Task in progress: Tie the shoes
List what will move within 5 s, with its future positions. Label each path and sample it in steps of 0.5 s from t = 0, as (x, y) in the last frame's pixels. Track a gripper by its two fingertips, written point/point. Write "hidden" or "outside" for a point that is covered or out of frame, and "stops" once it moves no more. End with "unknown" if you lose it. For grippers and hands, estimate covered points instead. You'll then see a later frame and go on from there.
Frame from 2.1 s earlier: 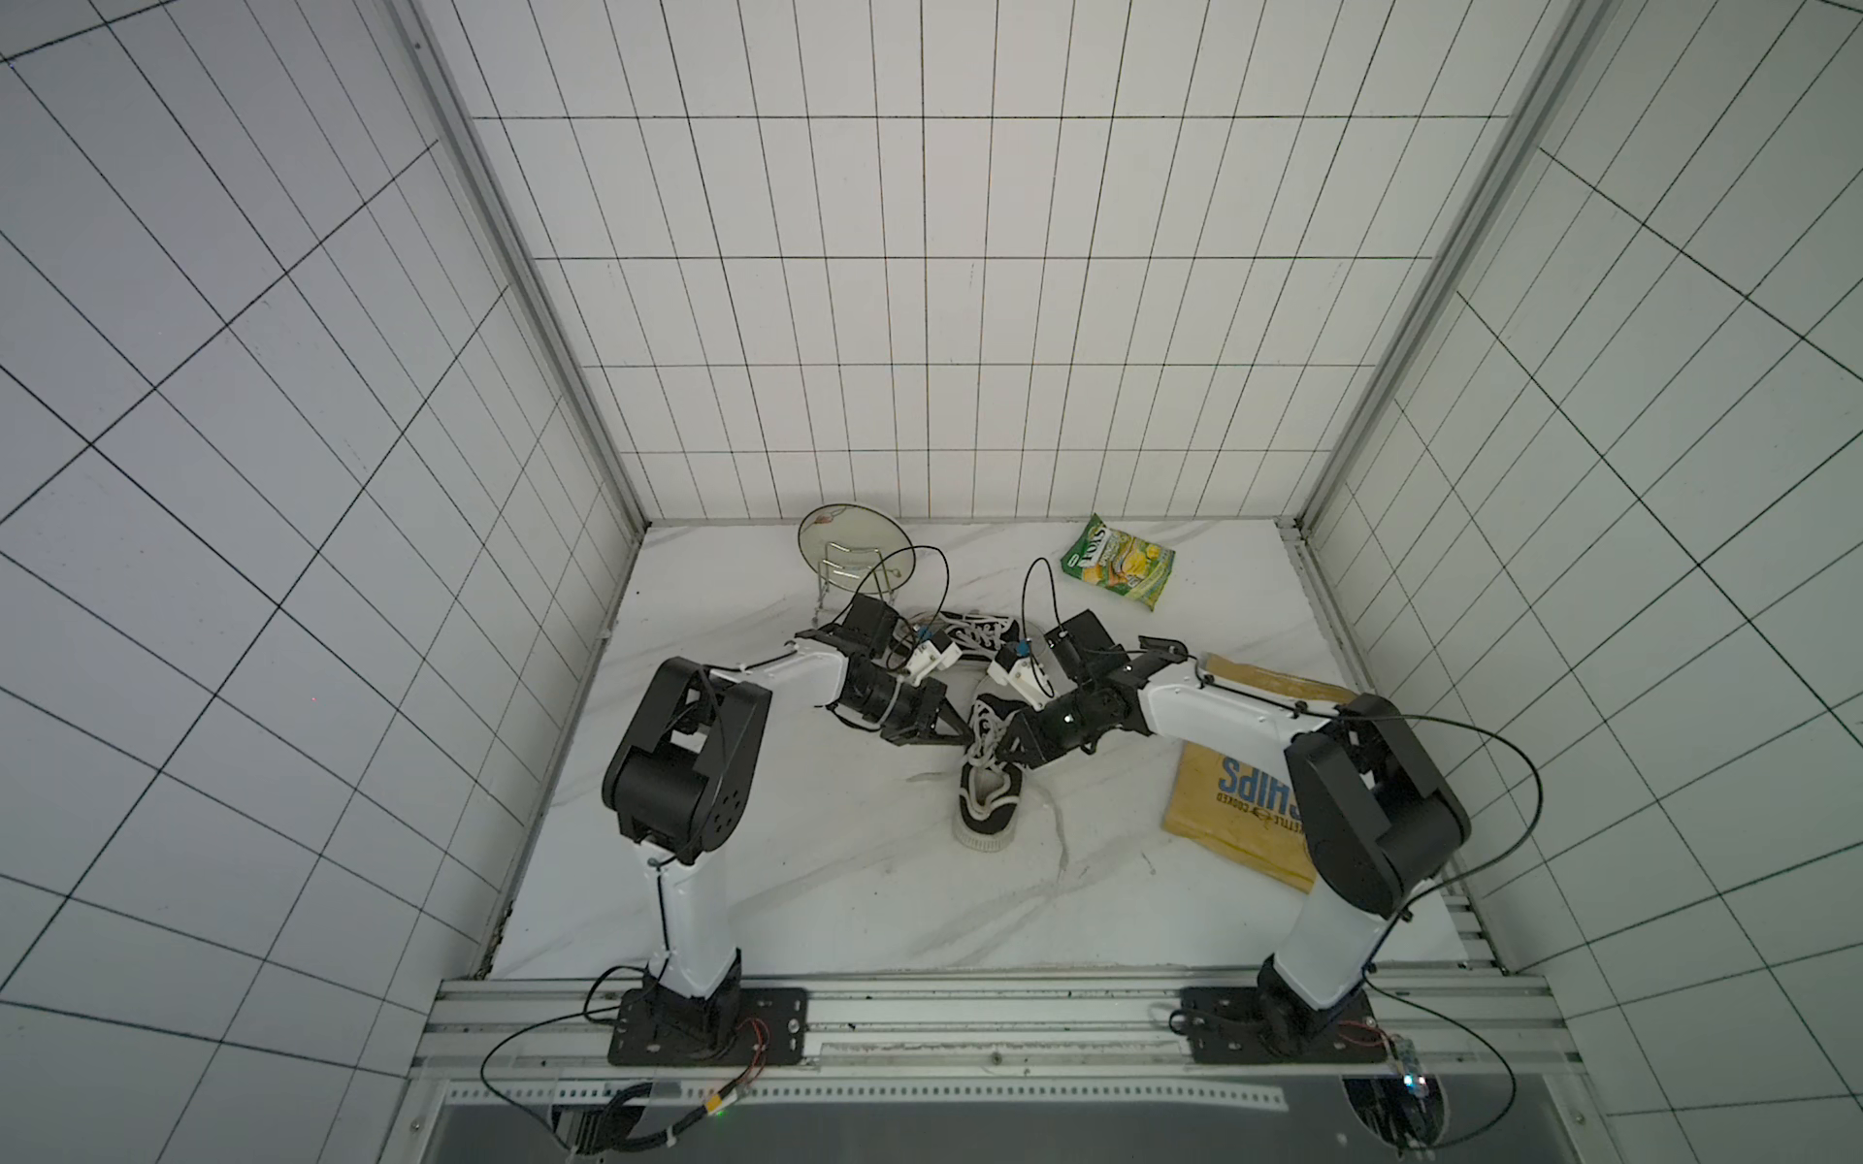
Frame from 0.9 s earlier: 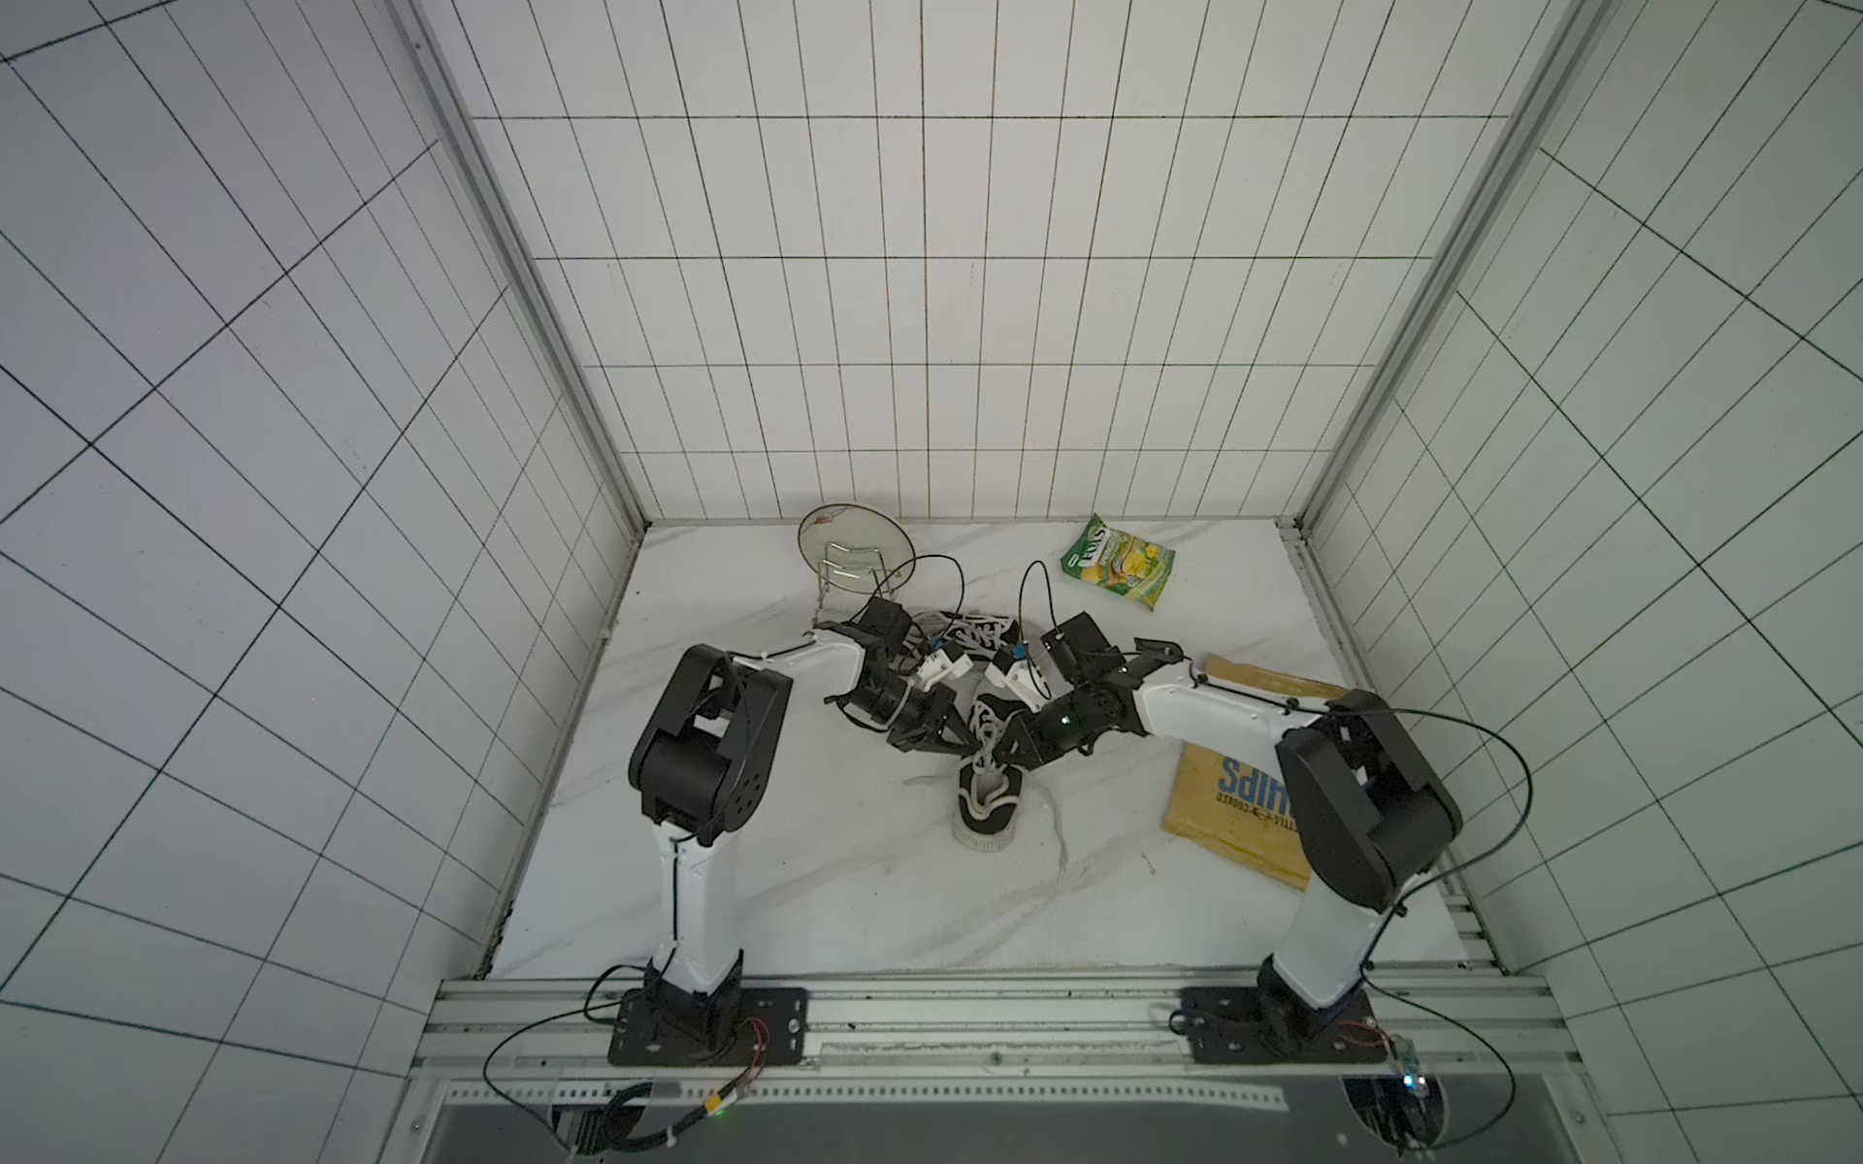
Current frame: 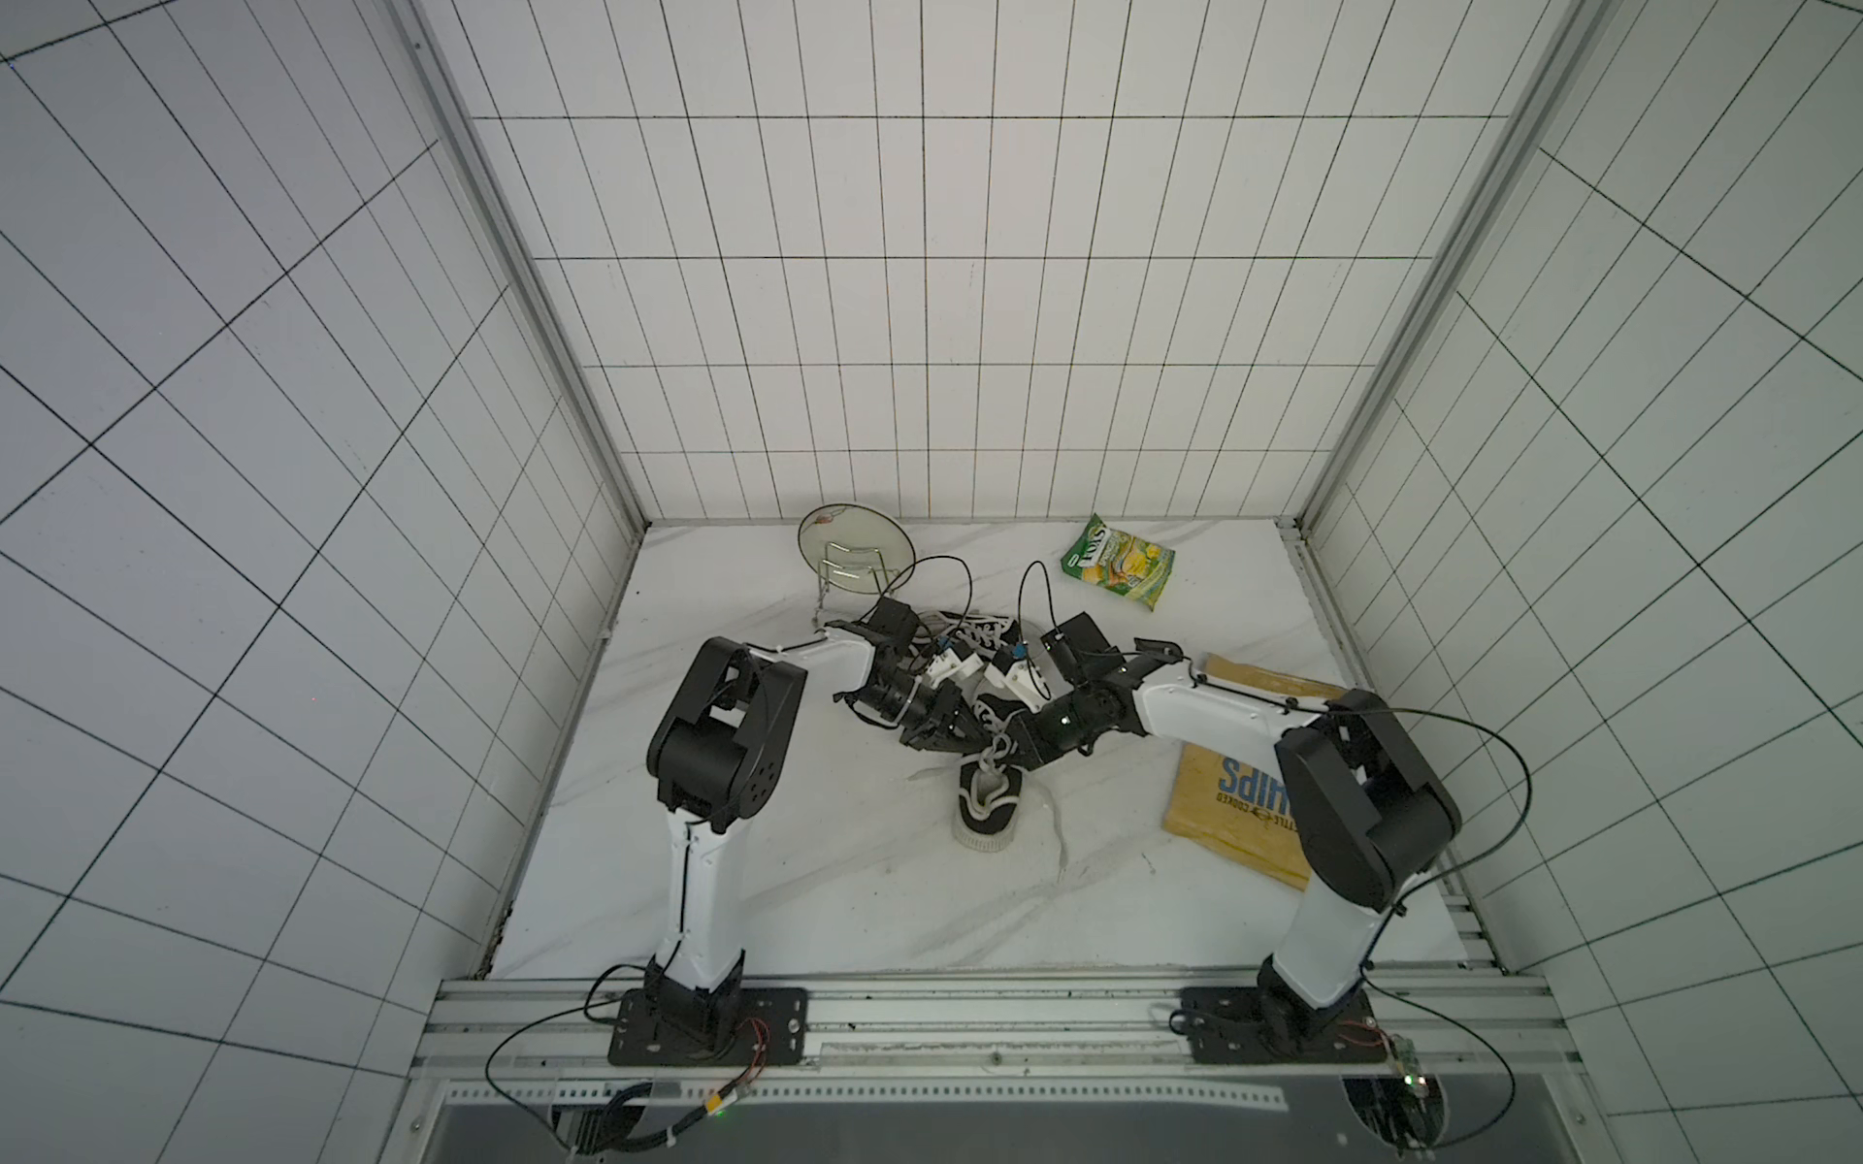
robot's right gripper: (994, 760)/(995, 759) (994, 760)/(996, 759) (993, 757)/(995, 757) (994, 755)/(995, 754) (1012, 737)/(1016, 735) (1002, 754)/(1004, 753) (994, 743)/(995, 742) (990, 742)/(991, 741) (993, 739)/(995, 738) (1042, 709)/(1074, 701) (981, 739)/(1014, 729)

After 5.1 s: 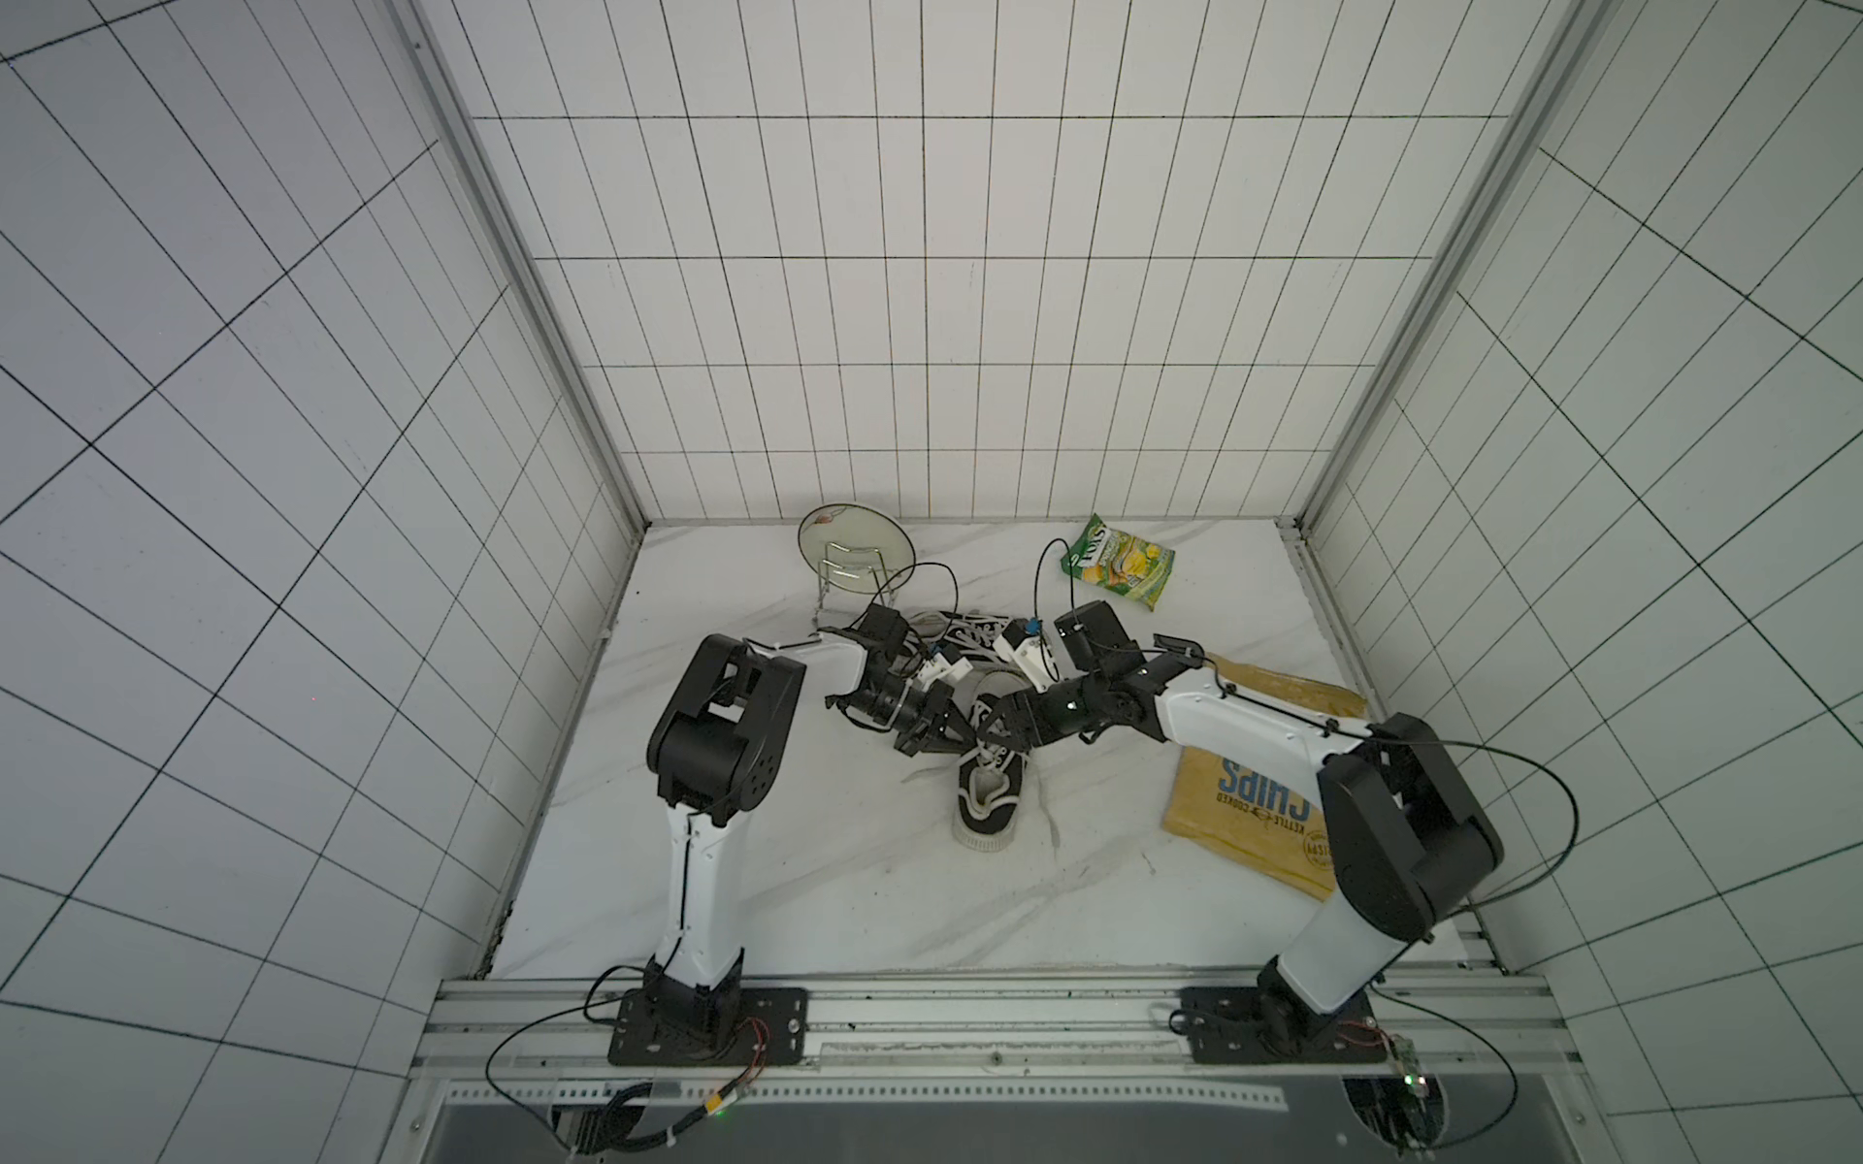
black sneaker with white laces: (993, 762) (993, 762) (993, 762) (993, 762) (993, 762) (1011, 754) (1041, 741) (1103, 725) (1121, 719) stops
black sneaker with white laces: (967, 640) (967, 640) (967, 640) (967, 640) (967, 640) (967, 638) (967, 634) (967, 631) (967, 634) (976, 663) (998, 727)
robot's left gripper: (983, 750)/(983, 749) (970, 746)/(971, 746) (936, 750)/(937, 750) (909, 757)/(910, 757) (901, 755)/(904, 753) (879, 720)/(919, 717) (913, 693)/(942, 692) (891, 661)/(928, 661) (880, 622)/(908, 622) (900, 681)/(920, 680) (952, 771)/(984, 766)
robot's right gripper: (978, 735)/(1004, 726) (991, 732)/(992, 732) (1024, 744)/(1025, 744) (1041, 760)/(1042, 760) (1043, 759)/(1047, 758) (1000, 772)/(1052, 749) (1022, 768)/(1061, 756) (1115, 744)/(1148, 744) (1121, 709)/(1181, 710) (1099, 711)/(1155, 711) (1027, 696)/(1074, 696)

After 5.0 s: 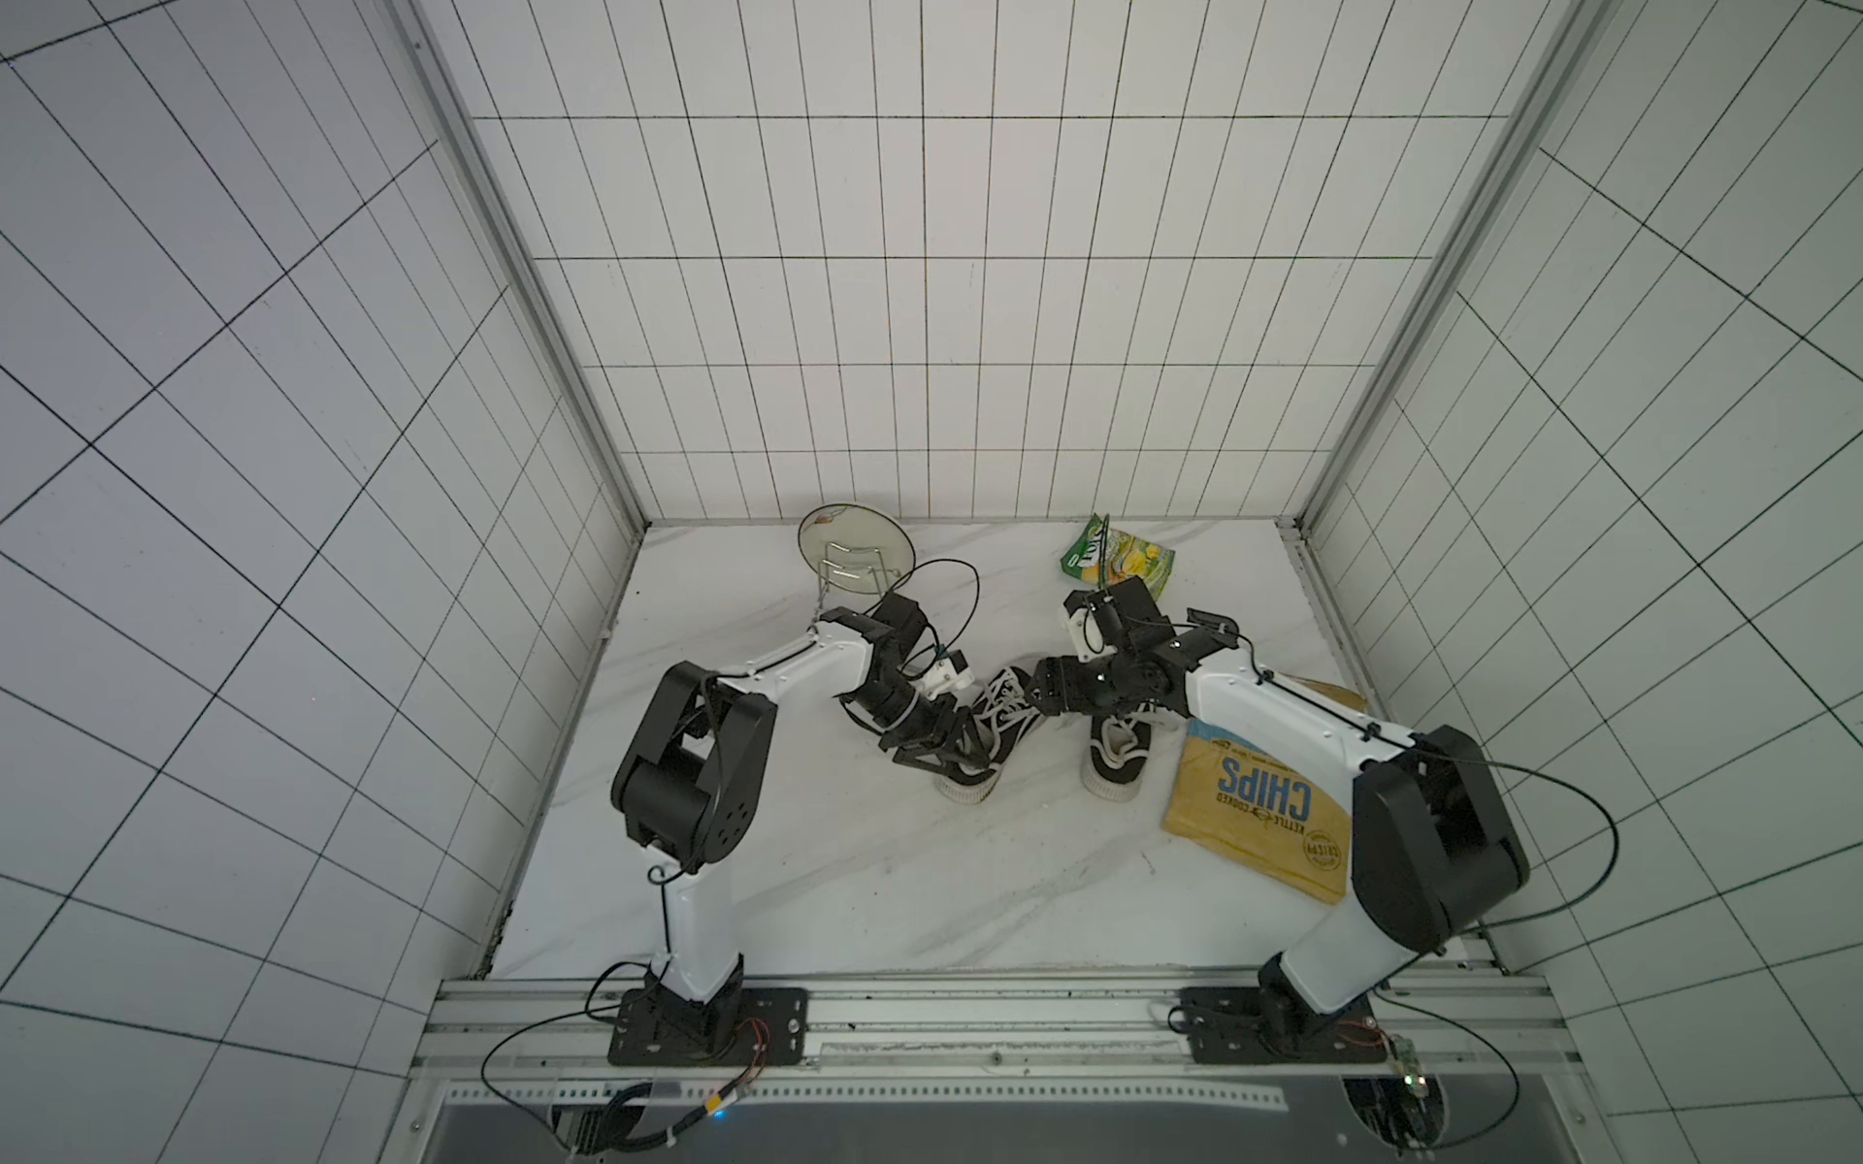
robot's left gripper: (952, 771)/(984, 766) (845, 695)/(886, 681) (817, 700)/(863, 689) (815, 710)/(862, 699) (813, 709)/(860, 699) (864, 653)/(898, 652) (1007, 644)/(1026, 650) (1031, 668)/(1039, 670) (1026, 681)/(1026, 681) (1011, 691)/(1011, 692) (974, 696)/(974, 696)
robot's right gripper: (1027, 696)/(1074, 696) (970, 670)/(996, 660) (923, 679)/(943, 663) (903, 666)/(919, 650) (893, 663)/(894, 662) (959, 559)/(960, 559) (1031, 568)/(1032, 568) (1045, 554)/(1047, 554) (1053, 596)/(1080, 604) (1026, 662)/(1058, 673) (977, 662)/(1008, 669)

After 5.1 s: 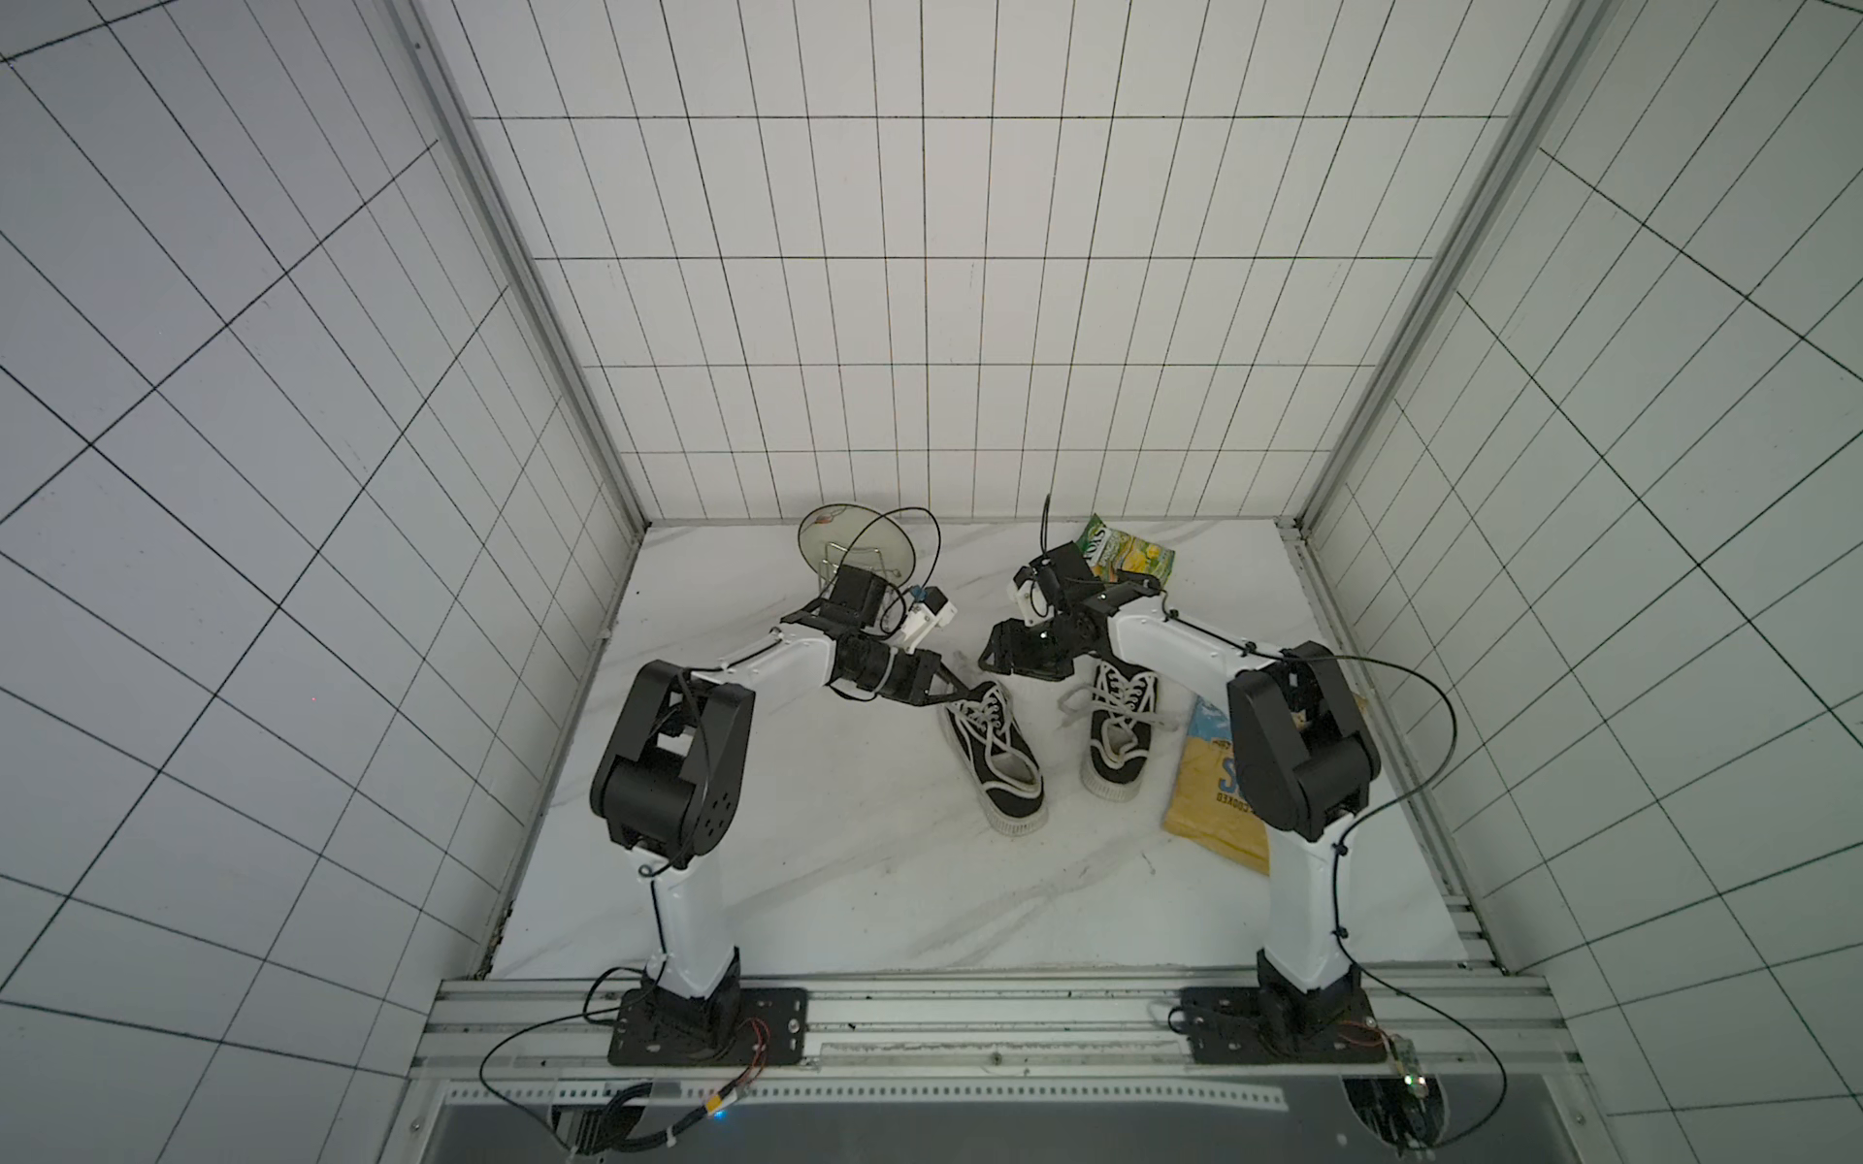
robot's right gripper: (982, 663)/(1015, 668) (1002, 669)/(1031, 677) (1029, 674)/(1058, 693) (1027, 681)/(1054, 704) (994, 702)/(997, 705) (1006, 682)/(1008, 683) (1049, 753)/(1080, 752) (1031, 744)/(1058, 741) (1042, 735)/(1044, 734) (1098, 692)/(1100, 692) (1070, 667)/(1072, 667)

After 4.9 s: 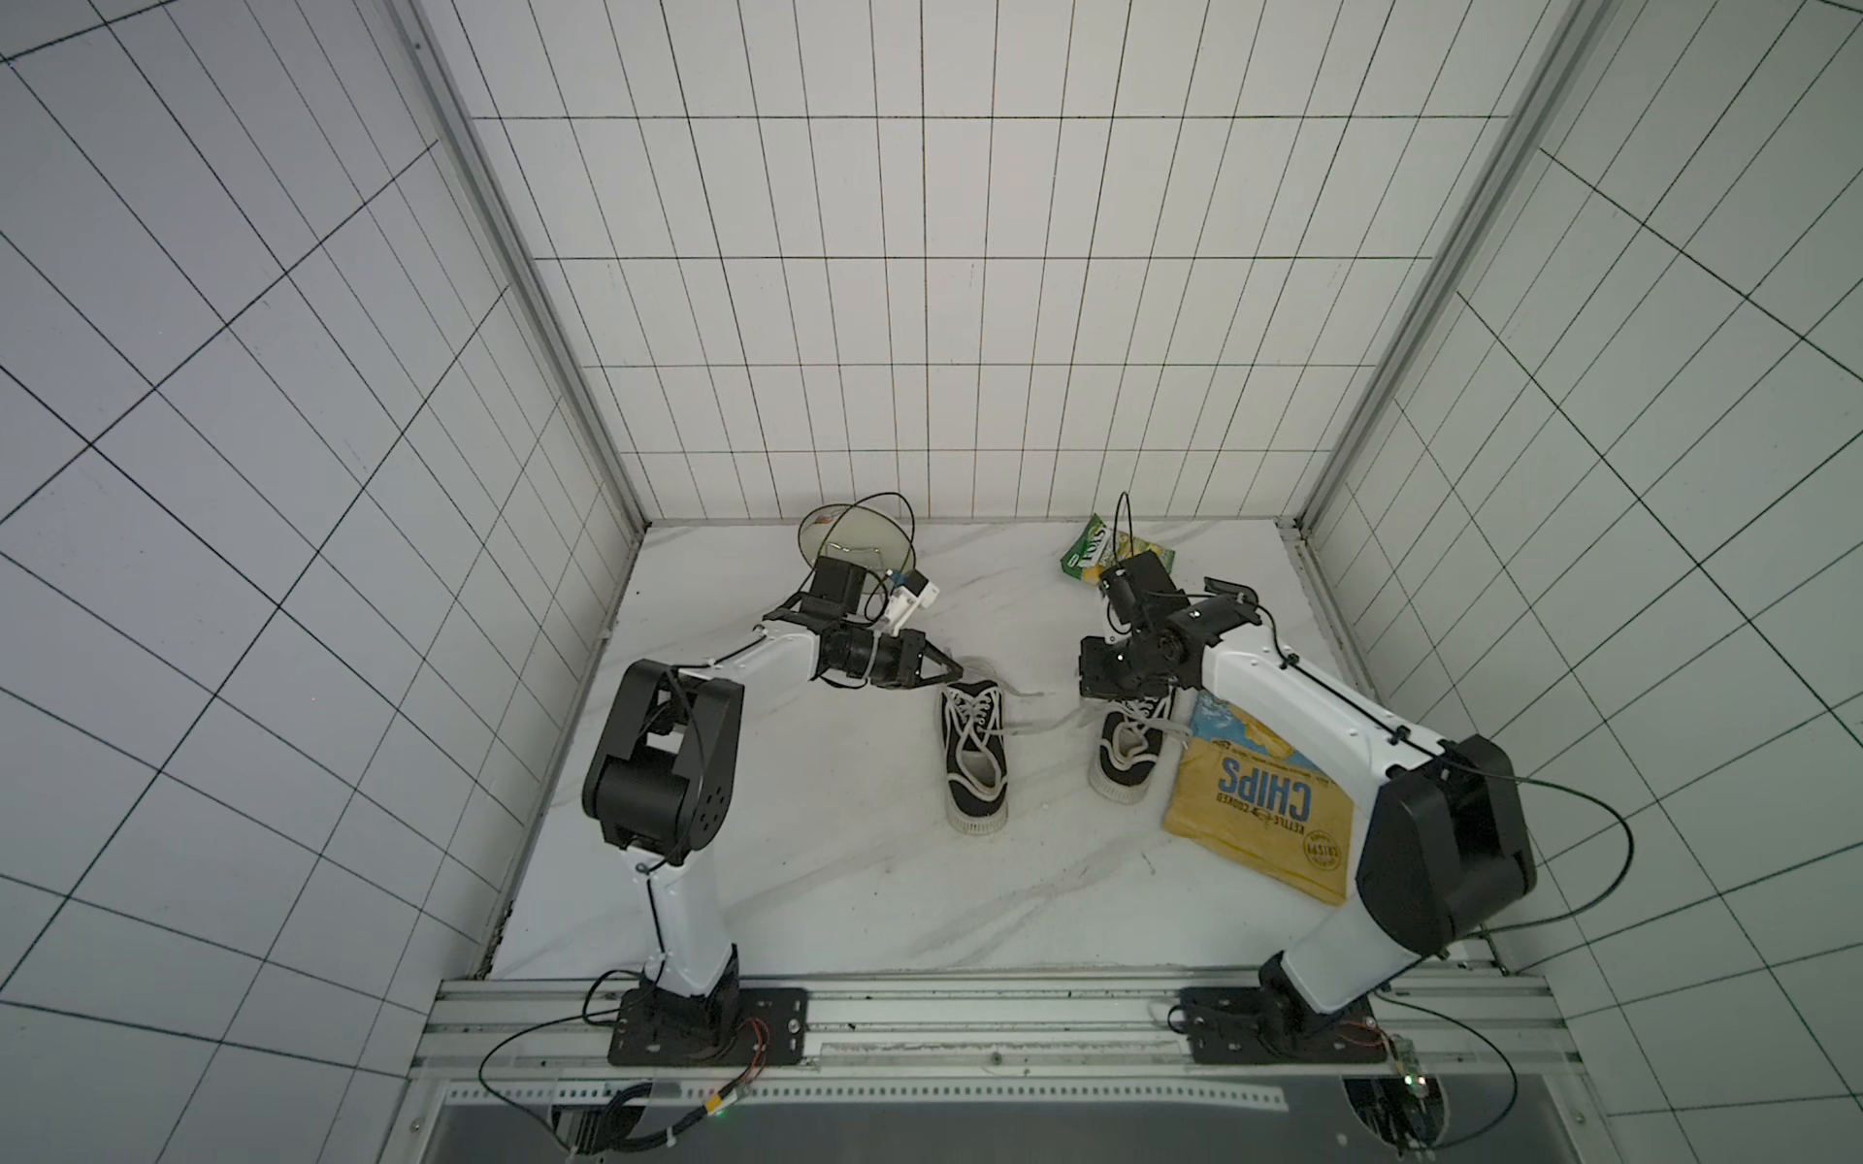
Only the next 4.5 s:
robot's left gripper: (961, 675)/(961, 675) (995, 682)/(1005, 684) (1019, 678)/(1033, 683) (1037, 690)/(1038, 690) (989, 694)/(990, 694) stops
robot's right gripper: (1088, 684)/(1090, 684) (1012, 626)/(1013, 626) (1012, 618)/(1014, 619) (1018, 619)/(1019, 620) (964, 673)/(965, 674) (1016, 634)/(1037, 639) (998, 698)/(1020, 682) (990, 703)/(1004, 692) (991, 685)/(993, 684) (971, 622)/(972, 622)

